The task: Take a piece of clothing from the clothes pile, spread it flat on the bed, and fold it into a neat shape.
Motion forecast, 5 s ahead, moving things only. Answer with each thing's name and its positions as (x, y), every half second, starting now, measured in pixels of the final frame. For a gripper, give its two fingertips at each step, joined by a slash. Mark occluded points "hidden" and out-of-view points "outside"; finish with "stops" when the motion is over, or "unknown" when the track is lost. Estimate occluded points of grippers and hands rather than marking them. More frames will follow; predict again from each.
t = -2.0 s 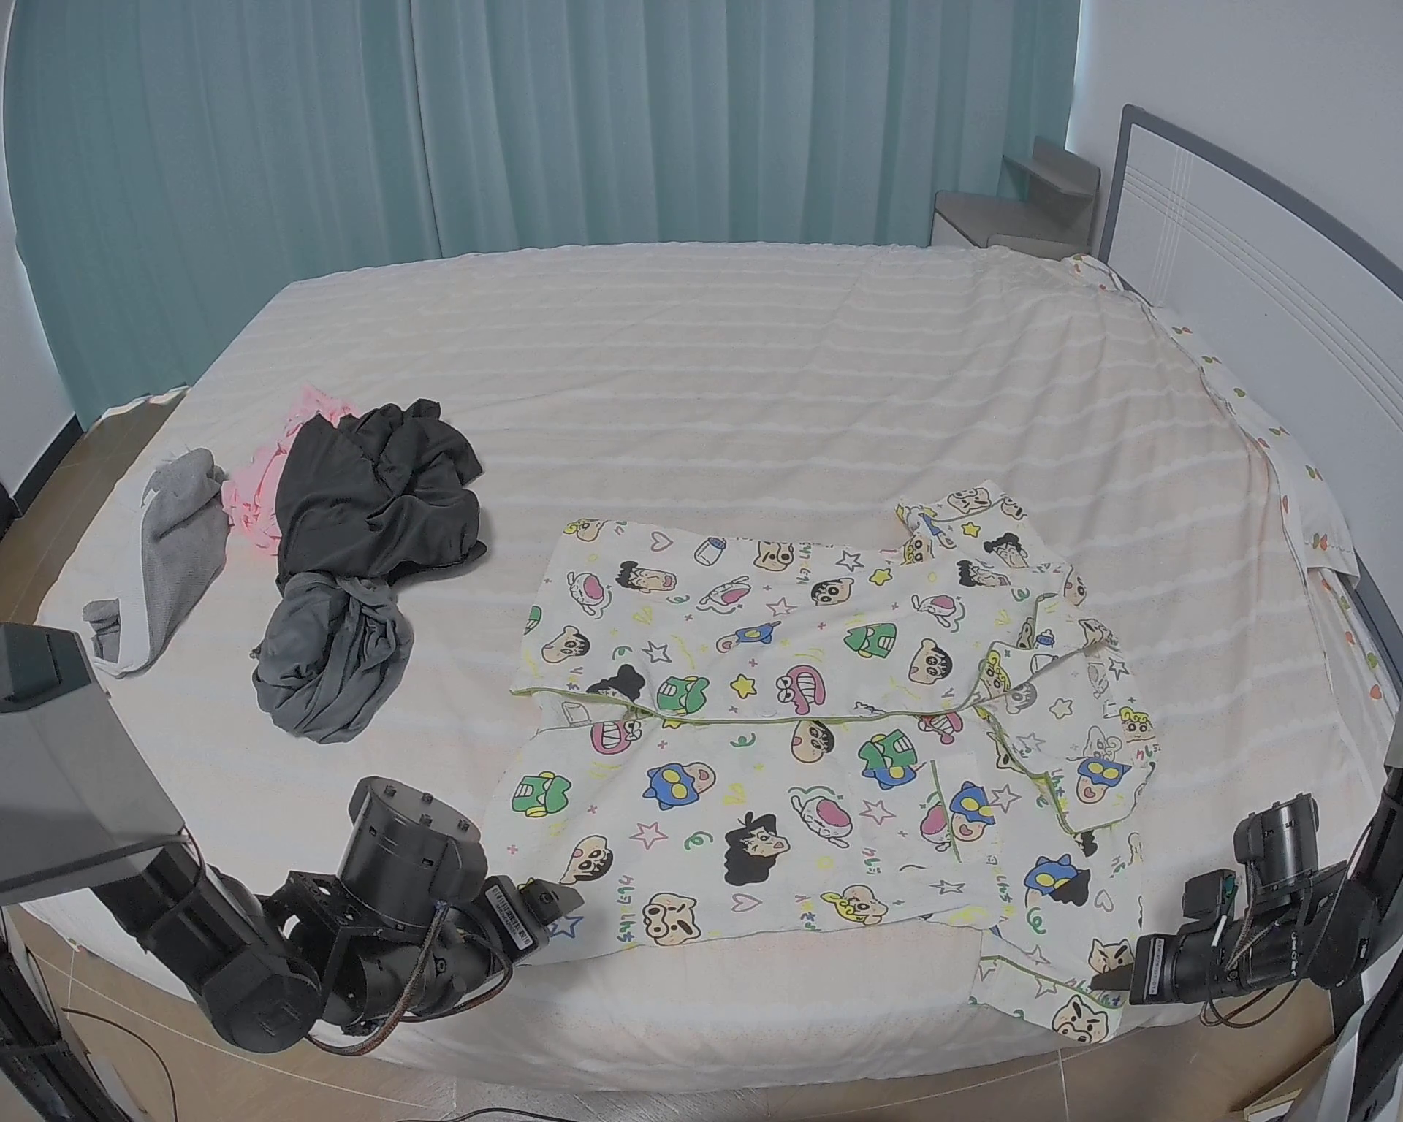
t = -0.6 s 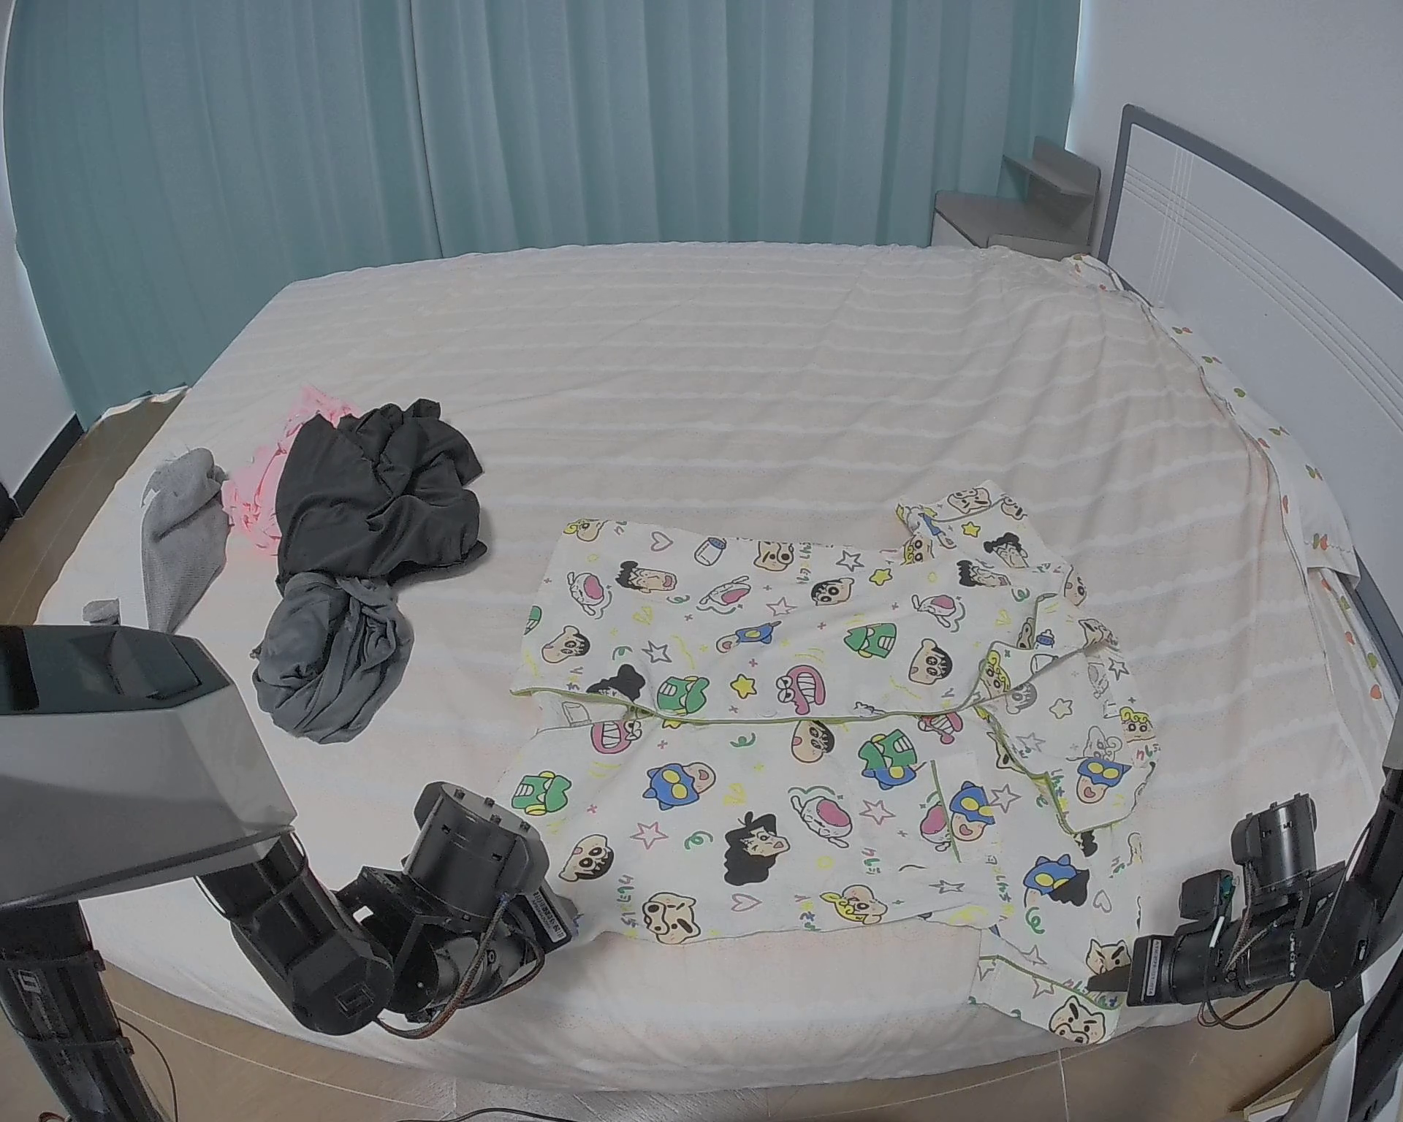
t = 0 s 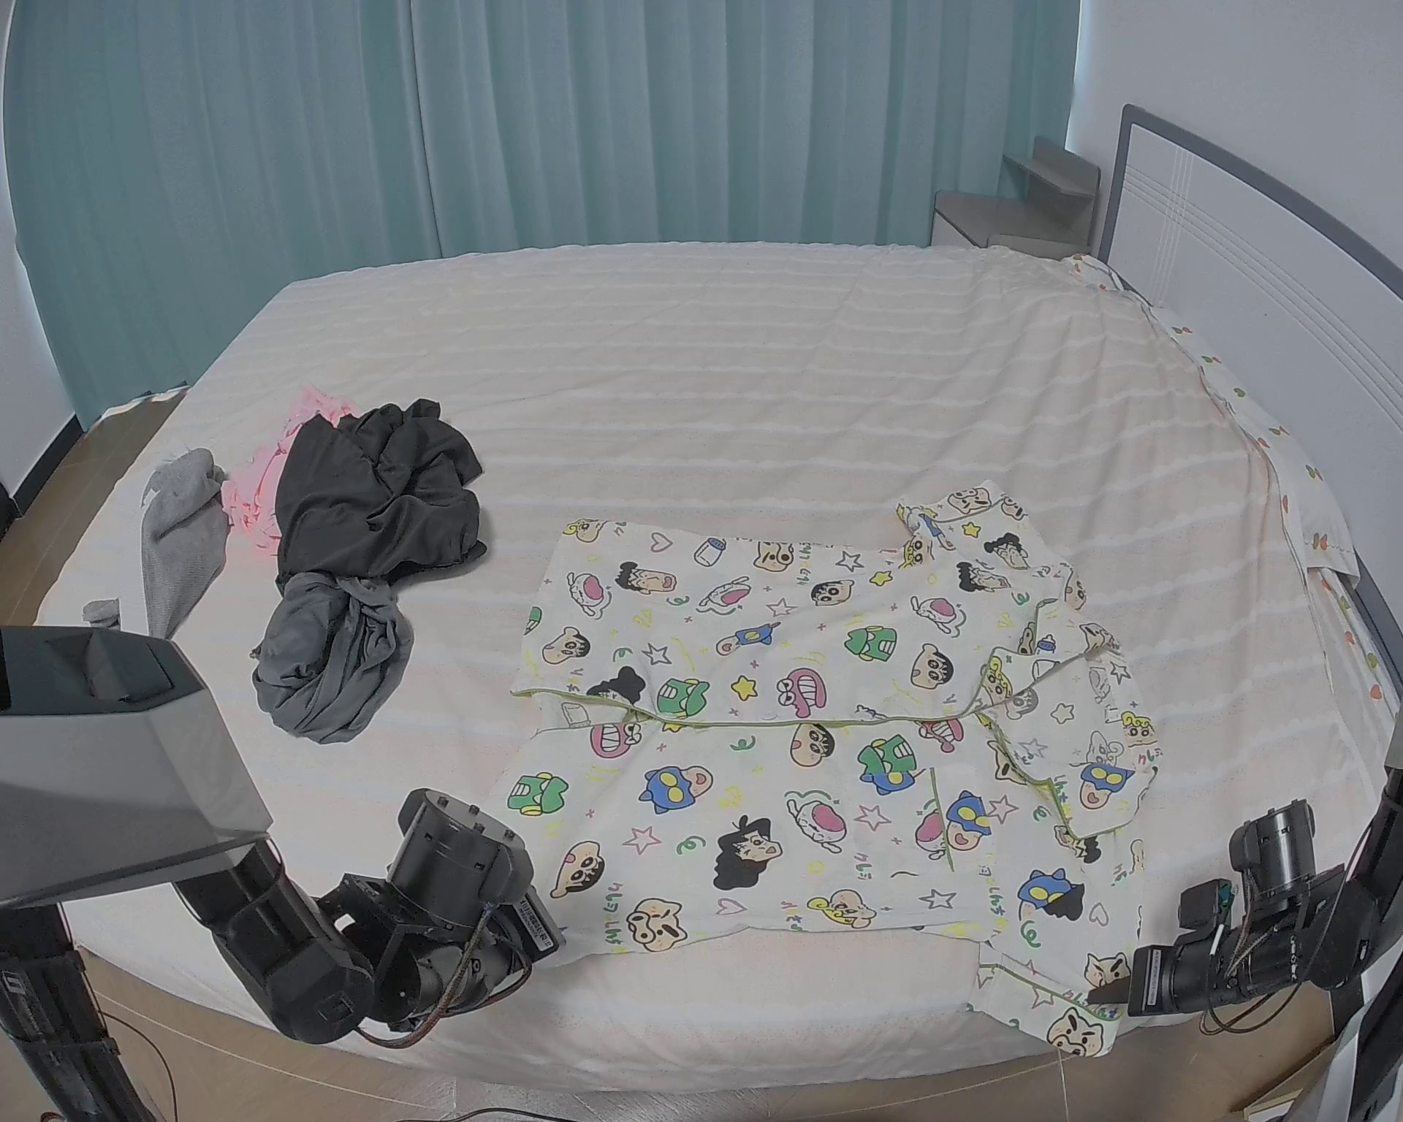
white cartoon-print pajama shirt: (831, 756) (831, 778) (831, 805) (830, 825) (830, 828) (835, 807) (837, 780) (837, 758) (837, 746) stops
robot's left gripper: (526, 932)/(530, 929) (509, 943)/(513, 941) (488, 984)/(493, 982) (486, 1013)/(491, 1012) (494, 1026)/(499, 1025) (517, 962)/(522, 960) (529, 871)/(534, 869) (537, 821)/(542, 819) (545, 793)/(550, 790) (543, 772)/(547, 769) (545, 769)/(549, 766)
robot's right gripper: (1091, 990)/(1094, 990) (1101, 1029)/(1105, 1029) (1112, 1048)/(1115, 1047) (1122, 1071)/(1126, 1069) (1121, 1066)/(1124, 1064) (1135, 999)/(1137, 997) (1153, 908)/(1155, 907) (1147, 846)/(1149, 845) (1142, 801)/(1144, 801) (1133, 785)/(1135, 786) (1126, 739)/(1127, 740)

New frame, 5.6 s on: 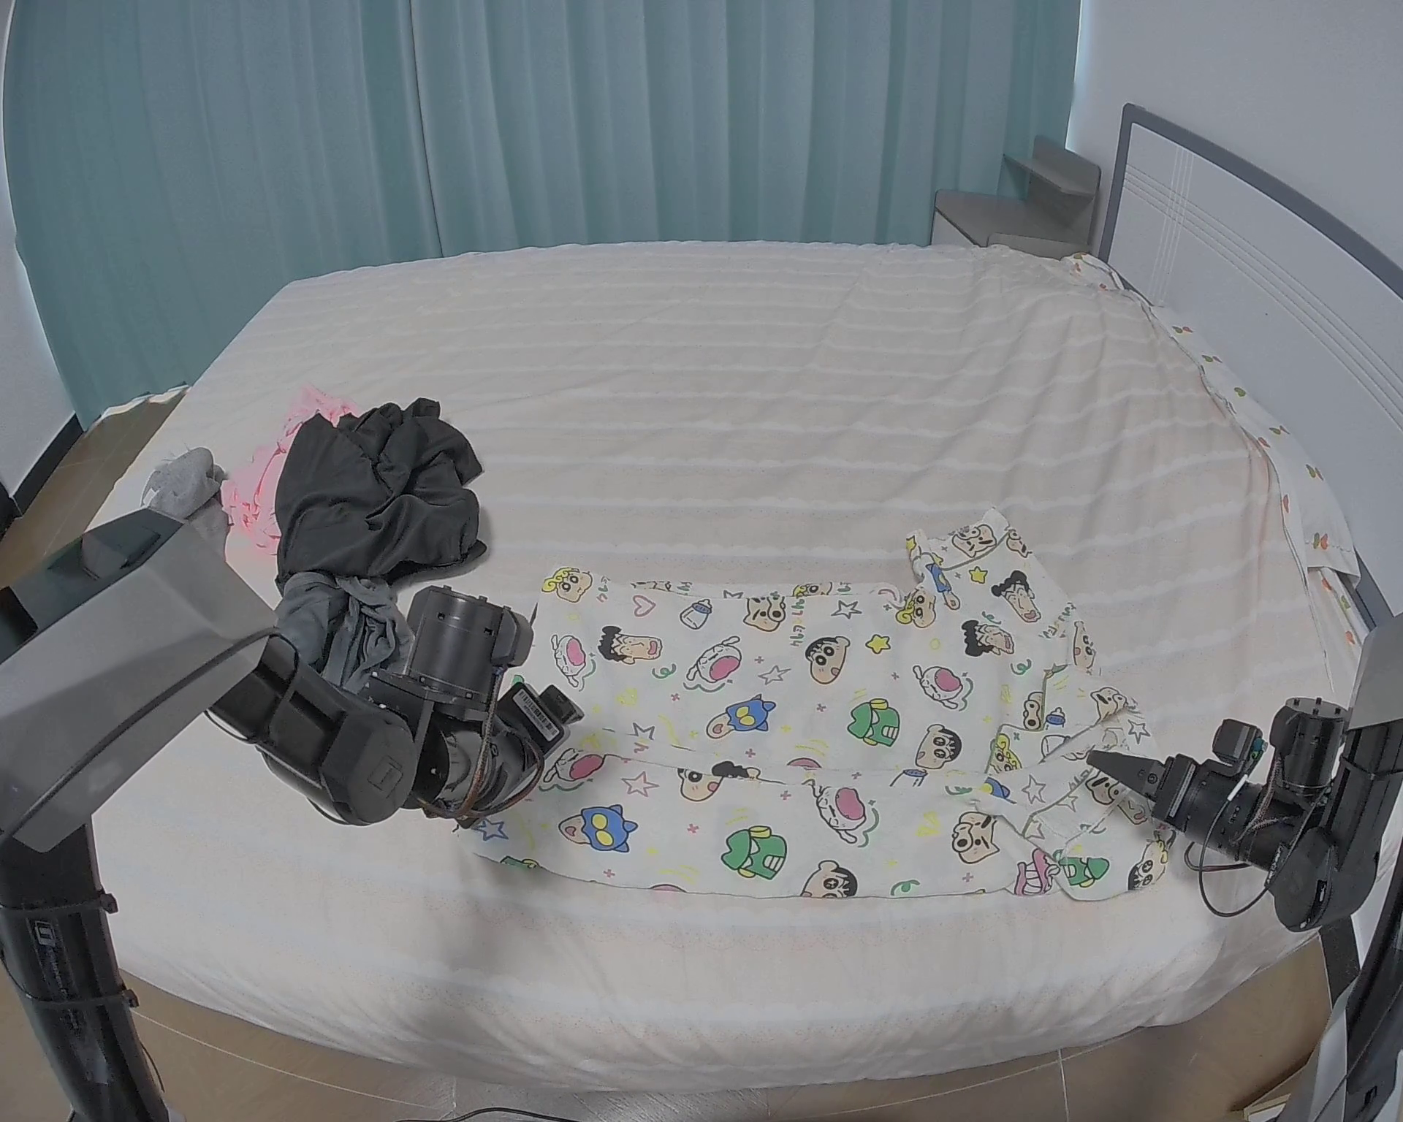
robot's left gripper: (495, 785)/(570, 710) (450, 761)/(523, 676) (434, 888)/(501, 796) (439, 860)/(478, 775) (448, 931)/(491, 852) (448, 935)/(492, 857) stops
robot's right gripper: (1094, 747)/(1134, 771) (1121, 721)/(1157, 755) (1133, 725)/(1159, 794) (1082, 747)/(1113, 821) (1062, 768)/(1098, 839) (1050, 763)/(1087, 834) (1070, 799)/(1071, 802) (1083, 770)/(1084, 773) (1076, 800)/(1079, 804) (1062, 832)/(1065, 835) (1046, 866)/(1049, 870)

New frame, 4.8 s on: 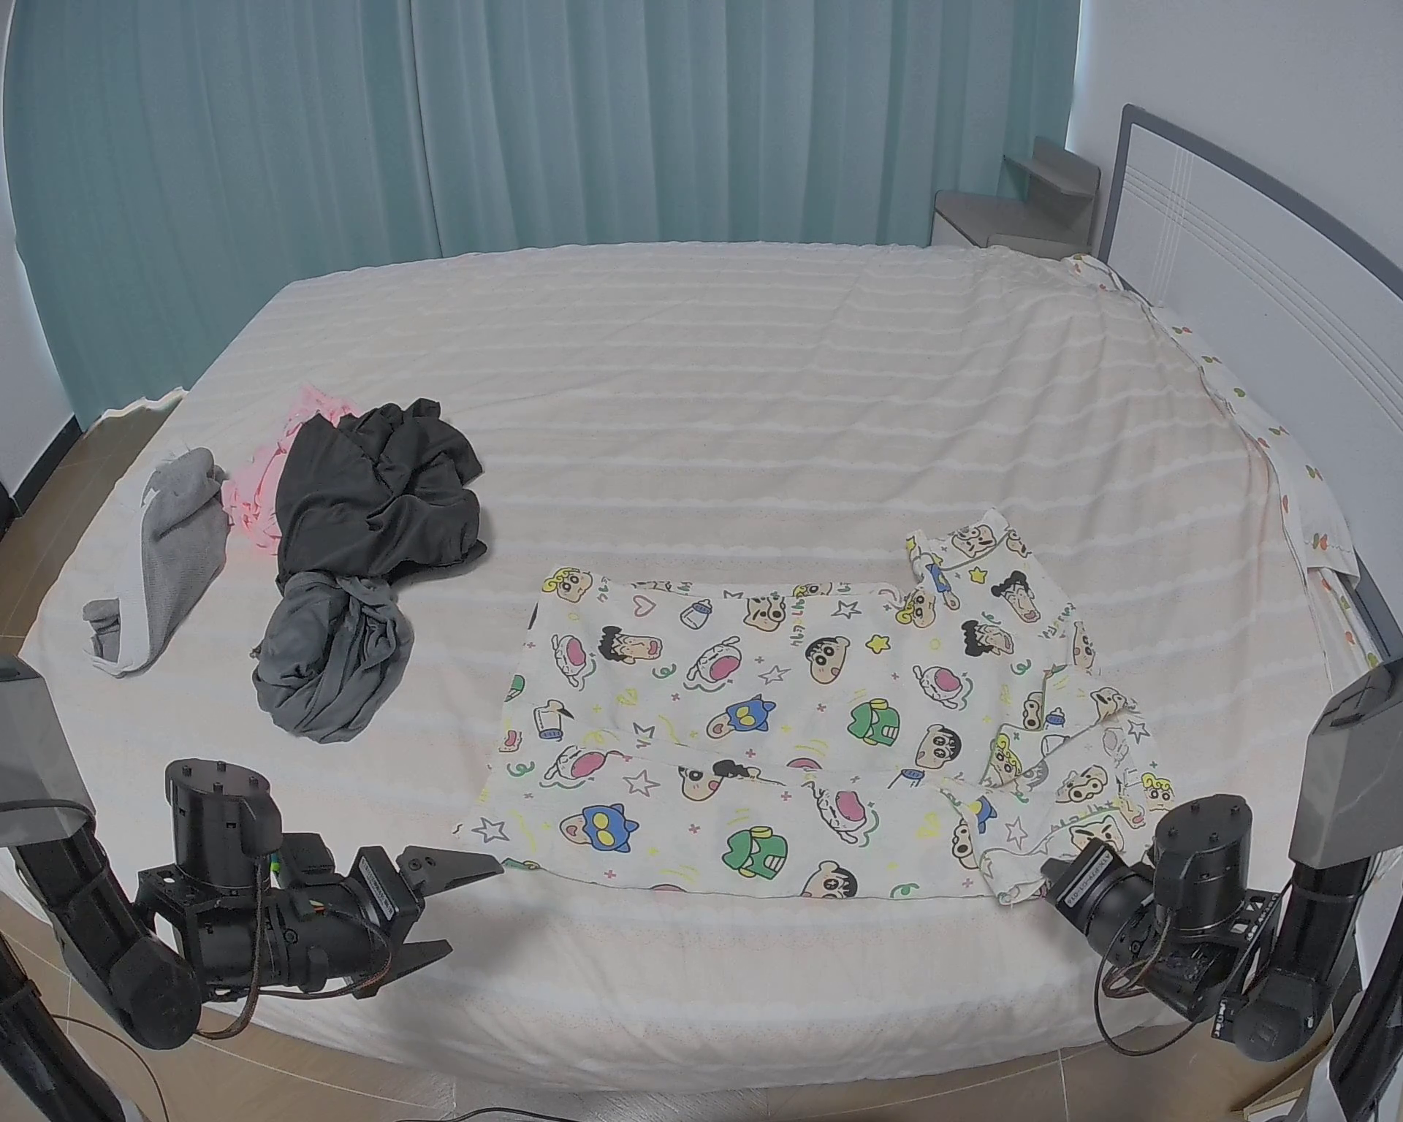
robot's right gripper: (1049, 854)/(1051, 857) (1013, 847)/(1069, 901) (1043, 865)/(1114, 910) (1071, 765)/(1126, 823) (1084, 803)/(1145, 833) (1071, 822)/(1134, 850) (1082, 835)/(1108, 847) (1102, 863)/(1105, 864) (1092, 886)/(1106, 892) (1081, 845)/(1142, 872) (964, 810)/(1027, 846)

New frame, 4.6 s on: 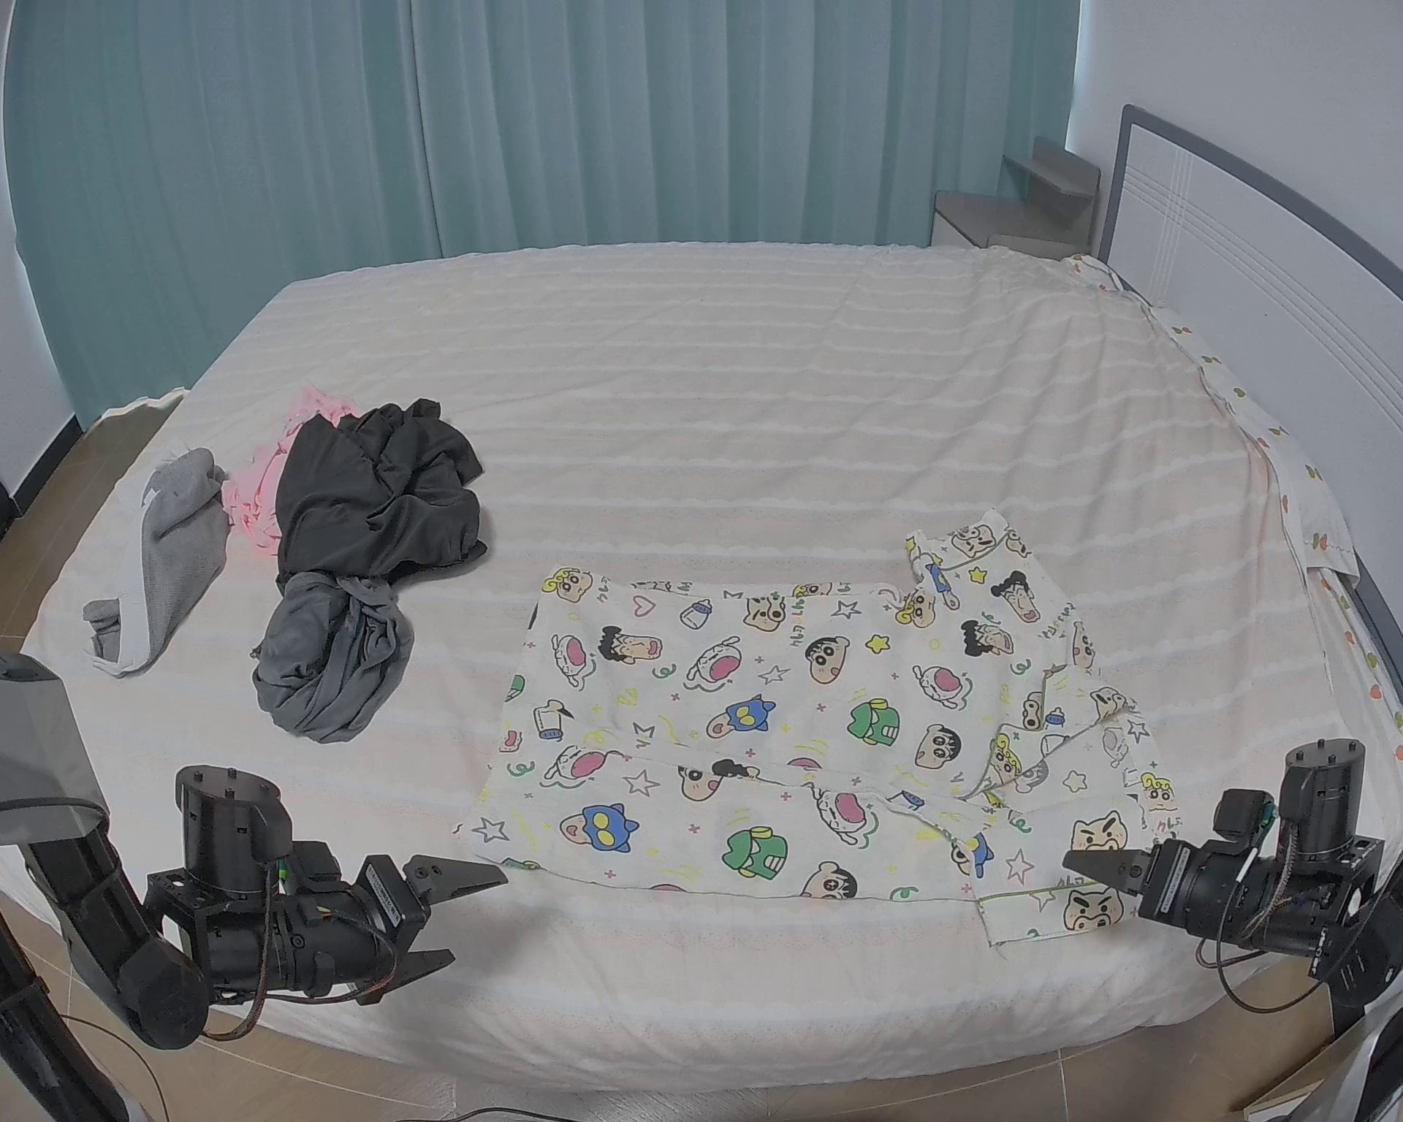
robot's left gripper: (450, 951)/(497, 875) (450, 951)/(497, 875) (450, 952)/(497, 876) (450, 953)/(497, 876) (451, 953)/(498, 877) (451, 955)/(499, 879) (451, 953)/(499, 878) (419, 864)/(481, 807) (439, 765)/(531, 738) (494, 730)/(585, 731) (510, 749)/(586, 749)
robot's right gripper: (1070, 847)/(1132, 871) (930, 799)/(993, 841) (871, 769)/(944, 815) (852, 774)/(929, 818) (836, 806)/(916, 846) (859, 751)/(934, 799) (869, 726)/(940, 777) (910, 767)/(972, 811) (1050, 755)/(1090, 804) (1102, 748)/(1135, 799) (1101, 762)/(1133, 811)

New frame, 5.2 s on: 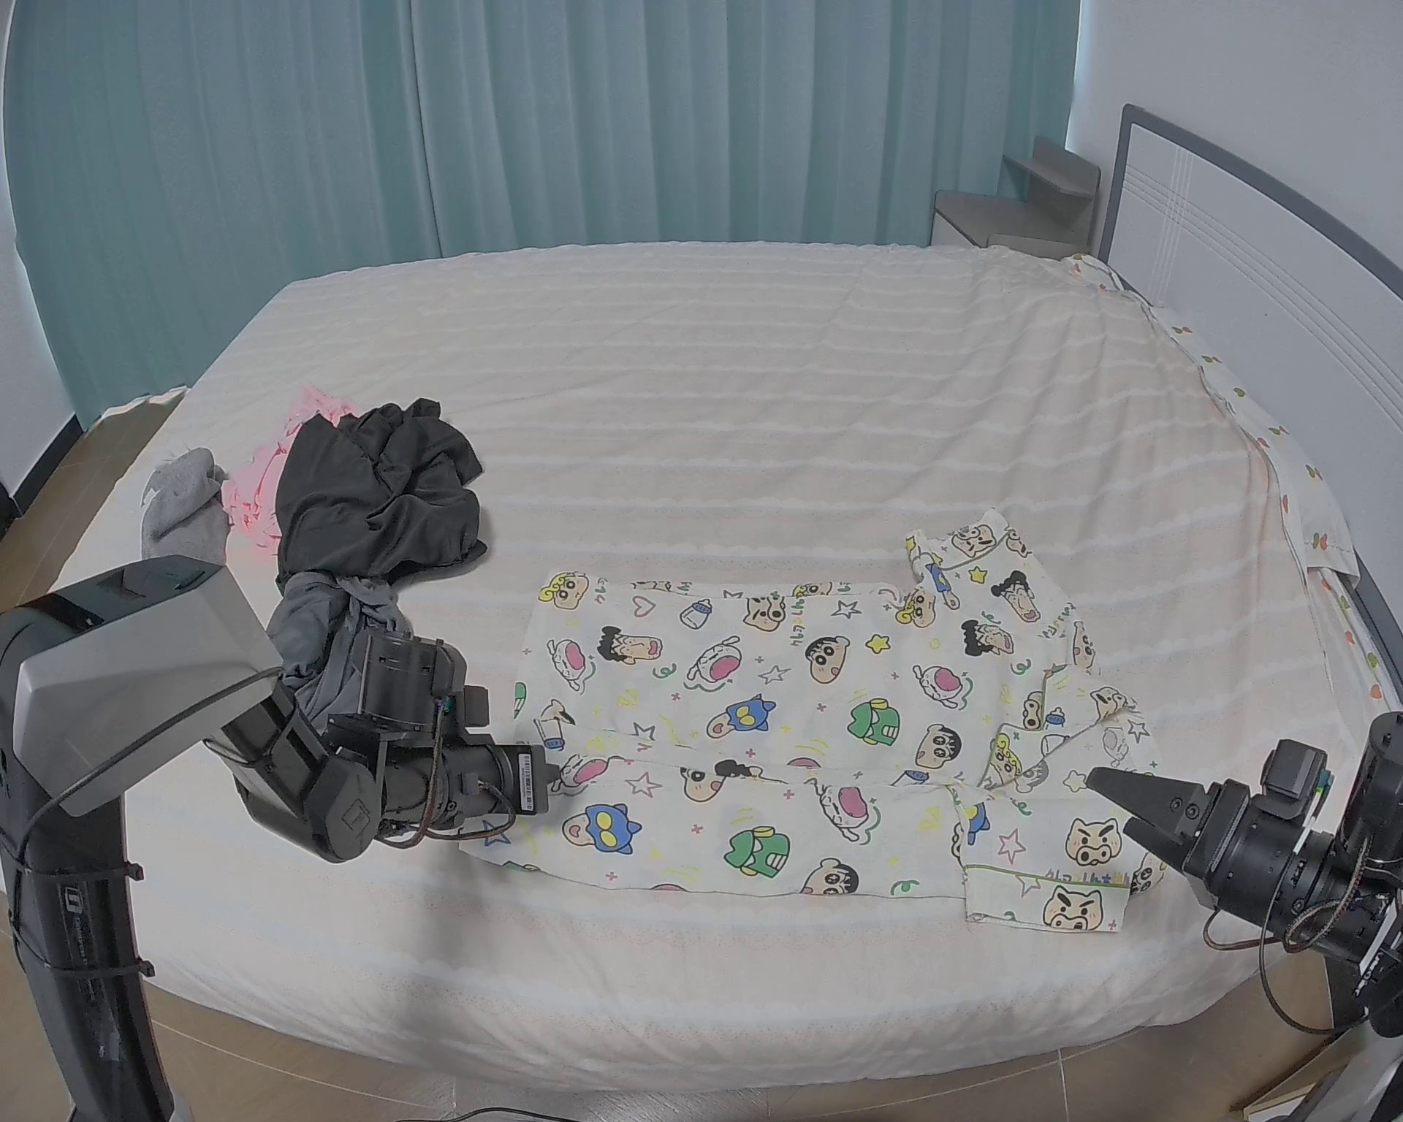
robot's left gripper: (537, 763)/(552, 764) (525, 774)/(529, 775) (509, 793)/(514, 793) (476, 786)/(524, 787) (456, 793)/(548, 795) (481, 803)/(499, 803) (473, 817)/(477, 818) (468, 823)/(473, 823) (424, 815)/(521, 807) (424, 842)/(506, 808) (414, 859)/(489, 822)
robot's right gripper: (1099, 765)/(1131, 814) (1088, 782)/(1122, 829) (1083, 787)/(1119, 833) (1079, 790)/(1116, 836) (1077, 793)/(1115, 839) (1075, 795)/(1113, 841) (1073, 797)/(1112, 843) (1069, 801)/(1109, 847) (1072, 799)/(1112, 844) (1126, 810)/(1185, 814) (1092, 811)/(1155, 794)

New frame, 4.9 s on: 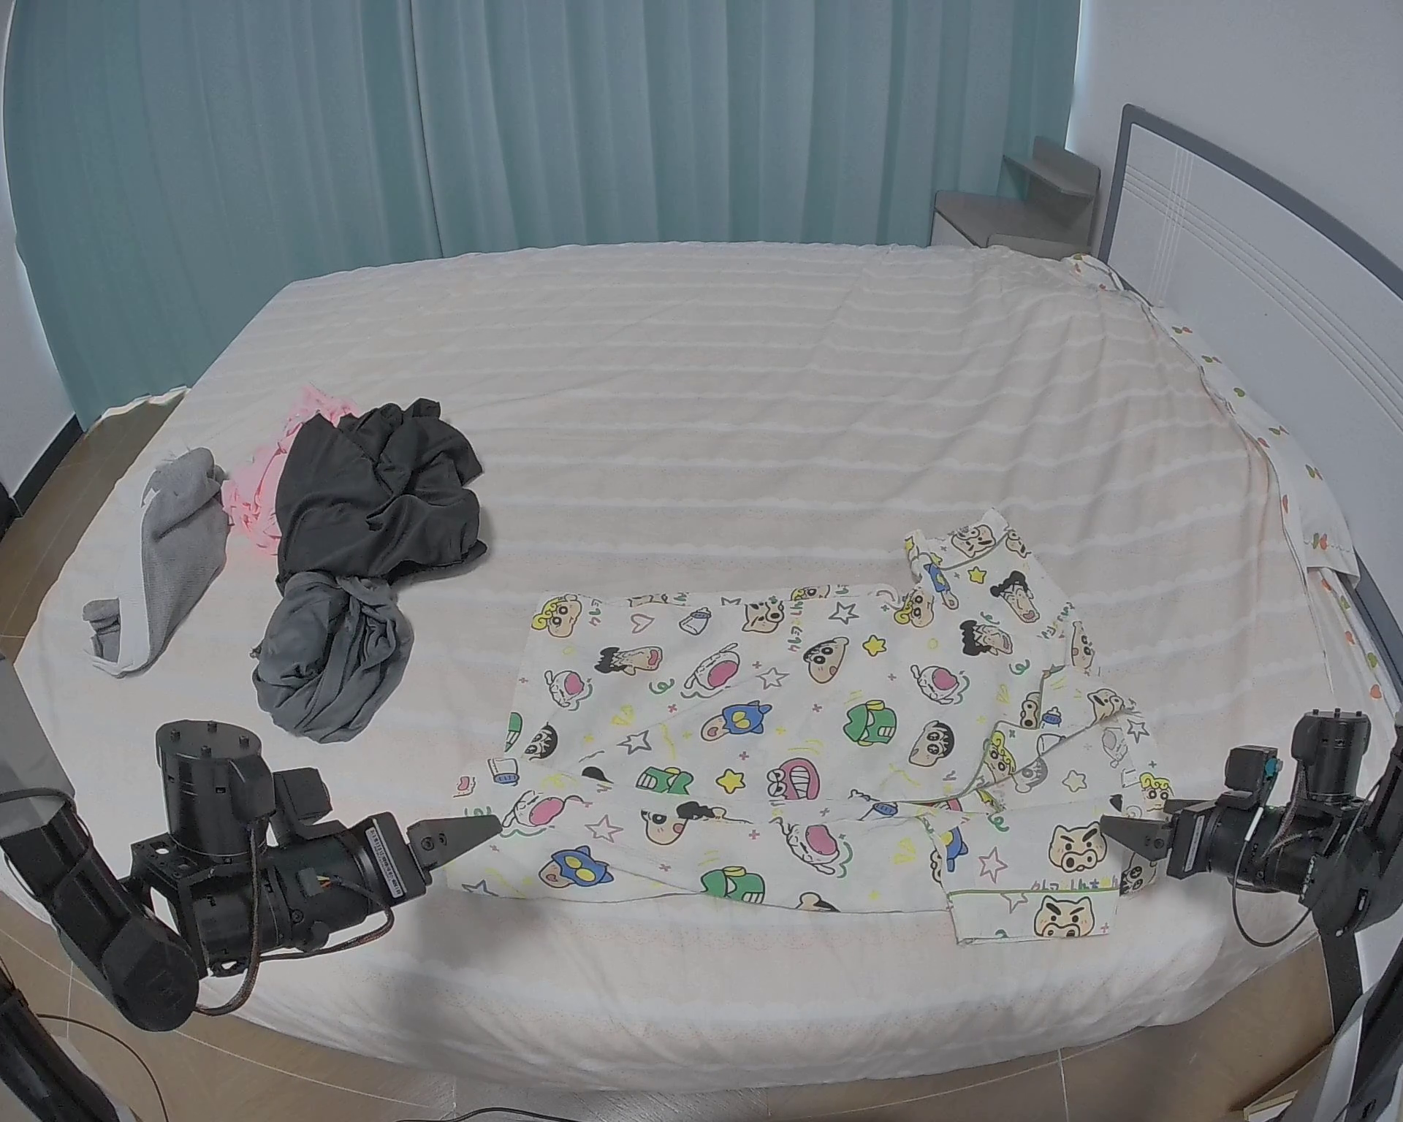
white cartoon-print pajama shirt: (822, 749) (822, 749) (824, 745) (824, 738) (824, 736) (825, 743) (827, 778) (824, 808) (799, 816) (775, 823) (765, 826)
robot's left gripper: (415, 858)/(490, 821) (413, 860)/(488, 823) (412, 860)/(488, 823) (412, 861)/(487, 824) (414, 863)/(489, 826) (424, 864)/(500, 827) (440, 874)/(519, 841) (446, 885)/(526, 851) (446, 879)/(527, 845) (437, 855)/(516, 814) (436, 845)/(515, 804)
robot's right gripper: (1104, 811)/(1167, 796) (1081, 818)/(1103, 810) (1103, 781)/(1105, 781) (1102, 729)/(1104, 728) (1073, 720)/(1113, 713) (1108, 675)/(1162, 688) (1145, 701)/(1189, 739) (1150, 706)/(1192, 739) (1147, 711)/(1189, 744) (1135, 729)/(1179, 758) (1133, 731)/(1177, 760)

